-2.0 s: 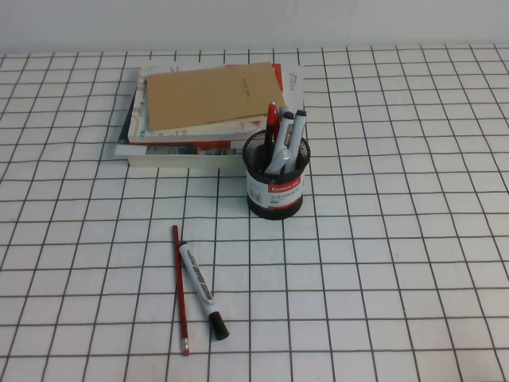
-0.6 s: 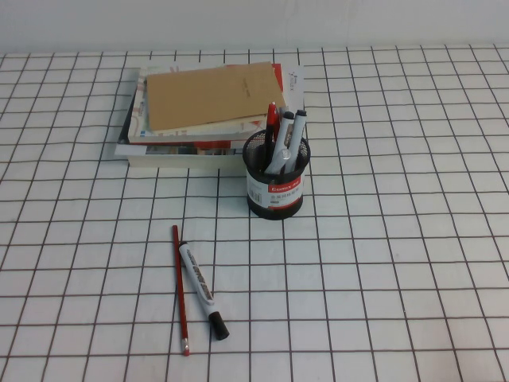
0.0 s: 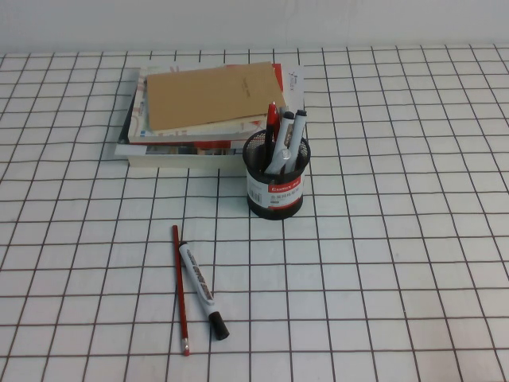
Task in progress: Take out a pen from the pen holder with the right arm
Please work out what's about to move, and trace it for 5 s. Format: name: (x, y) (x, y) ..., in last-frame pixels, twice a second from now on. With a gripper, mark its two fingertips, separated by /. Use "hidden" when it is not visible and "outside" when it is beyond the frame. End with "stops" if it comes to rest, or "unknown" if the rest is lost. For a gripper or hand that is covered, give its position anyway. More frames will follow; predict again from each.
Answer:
black robot gripper: outside outside outside (420, 209)/(440, 196) (305, 190)/(335, 174) (277, 180)/(314, 162) (267, 183)/(302, 170) (263, 163)/(297, 153) (261, 150)/(291, 139) (264, 147)/(288, 138) (268, 144)/(285, 136)

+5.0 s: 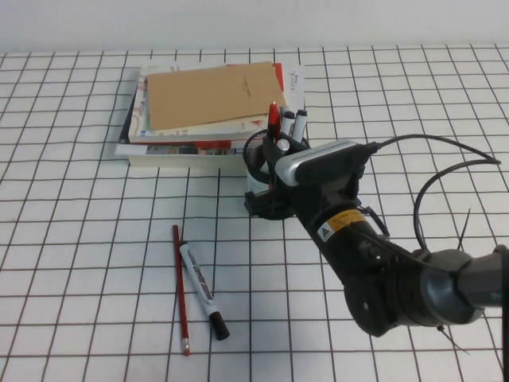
white pen: (270, 166) (273, 114) (274, 238) (257, 286) (243, 283) (229, 280) (216, 277) stops
black robot gripper: (268, 144)/(285, 136) (273, 74)/(292, 68) (263, 189)/(279, 181) (227, 240)/(246, 231) (214, 241)/(232, 232) (201, 242)/(219, 234) (188, 243)/(207, 235) (178, 220)/(201, 206) (266, 217)/(293, 215) (400, 316)/(390, 269) (465, 336)/(450, 280)

